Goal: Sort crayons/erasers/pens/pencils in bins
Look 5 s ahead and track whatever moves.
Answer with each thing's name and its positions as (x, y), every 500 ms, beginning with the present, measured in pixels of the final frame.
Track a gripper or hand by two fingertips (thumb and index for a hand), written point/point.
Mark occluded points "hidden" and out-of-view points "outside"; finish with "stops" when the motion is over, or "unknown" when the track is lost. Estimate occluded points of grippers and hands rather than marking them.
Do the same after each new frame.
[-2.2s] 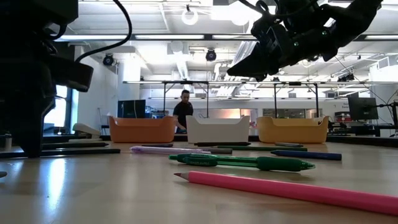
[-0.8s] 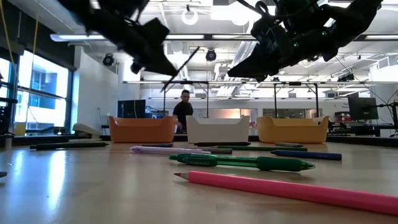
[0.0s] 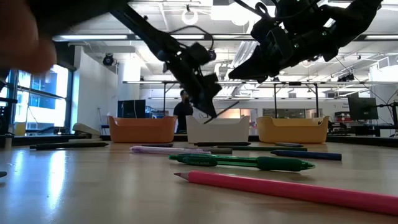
dark pencil: (221, 113) (220, 122) hidden hidden hidden hidden hidden hidden hidden hidden hidden
black pen: (70, 146) (70, 146) (70, 146) (70, 146) (70, 146) (70, 146) (70, 146) (70, 146) (100, 124) (141, 94) hidden
human hand: (42, 65)/(22, 53) (46, 131)/(38, 114) (45, 57)/(29, 46) outside outside outside outside outside outside outside outside
robot's left gripper: (210, 111)/(210, 111) (208, 121)/(209, 121) (207, 113)/(208, 113) (192, 86)/(192, 86) (134, 95)/(134, 95) (97, 115)/(97, 115) (100, 135)/(105, 137) (101, 147)/(103, 148) (122, 125)/(122, 125) (151, 81)/(152, 81) (154, 114)/(155, 114)
robot's right gripper: (229, 76)/(229, 76) (229, 77)/(229, 77) (230, 80)/(230, 80) (235, 84)/(235, 84) (238, 76)/(238, 76) (234, 69)/(234, 69) stops

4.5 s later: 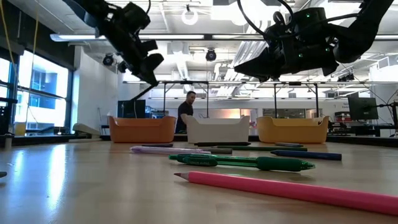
gray crayon: (215, 151) (215, 151) (215, 151) (215, 151) (215, 151) (215, 151) (215, 151) (215, 151) (215, 151) (221, 128) (233, 120)
robot's left gripper: (152, 82)/(152, 82) (154, 116)/(154, 116) (152, 120)/(154, 120) (161, 94)/(161, 94) (160, 66)/(160, 66) (150, 53)/(150, 53) (150, 51)/(150, 51) (150, 49)/(150, 49) (150, 49)/(150, 49) (151, 61)/(151, 61) (151, 66)/(151, 66)
robot's right gripper: (234, 70)/(234, 70) (234, 70)/(234, 70) (234, 70)/(234, 70) (234, 75)/(234, 75) (234, 78)/(234, 78) (259, 110)/(259, 110) (233, 113)/(236, 115) (216, 148)/(221, 147) (226, 156)/(228, 156) (231, 142)/(232, 142) (226, 90)/(227, 91)

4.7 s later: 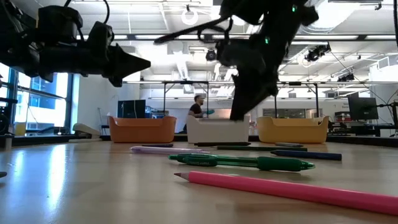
gray crayon: (223, 119) (240, 120) (258, 120) (276, 120) hidden hidden hidden hidden hidden hidden hidden
robot's right gripper: (232, 117)/(233, 118) (229, 85)/(231, 87) (276, 108)/(277, 108) (281, 129)/(282, 129) (284, 137)/(285, 137) (287, 133)/(292, 132) (300, 112)/(300, 112) (326, 134)/(326, 134) (323, 133)/(323, 133) (322, 132)/(322, 132) (285, 118)/(285, 118)

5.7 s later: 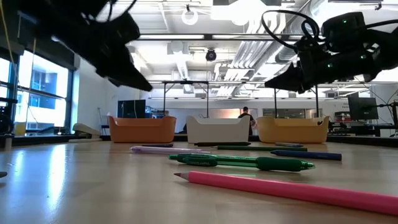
dark pen: hidden hidden hidden hidden hidden hidden hidden hidden (132, 76) (179, 37) (188, 25)
robot's left gripper: (155, 90)/(155, 90) (64, 71)/(64, 71) outside outside outside outside (13, 147)/(13, 147) (113, 102)/(113, 102) (167, 39)/(167, 39) (189, 10)/(189, 10) outside
robot's right gripper: (264, 84)/(264, 84) (262, 77)/(262, 77) (262, 76)/(262, 76) (261, 63)/(261, 63) (261, 60)/(261, 60) (261, 61)/(261, 61) (261, 61)/(261, 61) (262, 63)/(262, 63) (264, 53)/(264, 53) (202, 20)/(200, 38) (178, 5)/(179, 29)

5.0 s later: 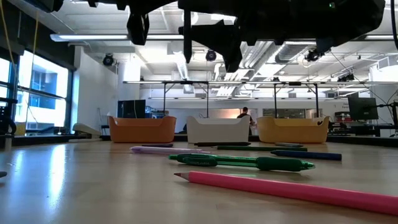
dark pen: (188, 25) (188, 30) (183, 19) (170, 39) (156, 60) (150, 83) (149, 108) hidden hidden hidden hidden
robot's left gripper: outside outside (198, 7)/outside outside (177, 23)/(178, 22) (147, 74)/(147, 75) (153, 109)/(153, 109) (148, 118)/(149, 120) (159, 98)/(160, 99) (174, 58)/(174, 58) (164, 47)/(164, 47)
robot's right gripper: (178, 5)/(179, 29) (179, 17)/(179, 22) (175, 8)/(175, 10) (175, 8)/(175, 18) (185, 62)/(188, 72) (187, 82)/(187, 83) (187, 84)/(187, 84) (187, 84)/(187, 84) (197, 65)/(197, 65) (198, 45)/(198, 45) (171, 70)/(171, 70)

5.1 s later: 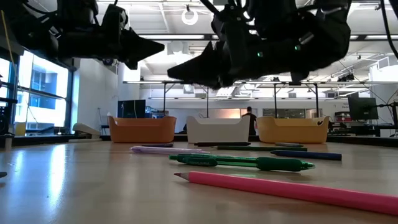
blue crayon: (307, 155) (307, 155) (307, 155) (307, 155) (306, 155) (291, 128) (272, 93) (280, 105) (285, 119) hidden hidden
robot's left gripper: (164, 47)/(164, 47) (164, 46)/(164, 46) (164, 45)/(164, 45) (164, 46)/(164, 46) (164, 46)/(164, 46) (164, 45)/(164, 45) (164, 46)/(164, 46) (164, 47)/(164, 47) (164, 51)/(164, 51) (164, 53)/(164, 53) (164, 56)/(164, 56)
robot's right gripper: (168, 74)/(168, 74) (218, 94)/(218, 94) (296, 123)/(297, 124) (312, 145)/(312, 144) (315, 163)/(314, 160) (294, 137)/(294, 137) (273, 80)/(273, 80) (287, 101)/(287, 101) (284, 132)/(285, 132) (284, 136)/(286, 135) (275, 103)/(277, 102)

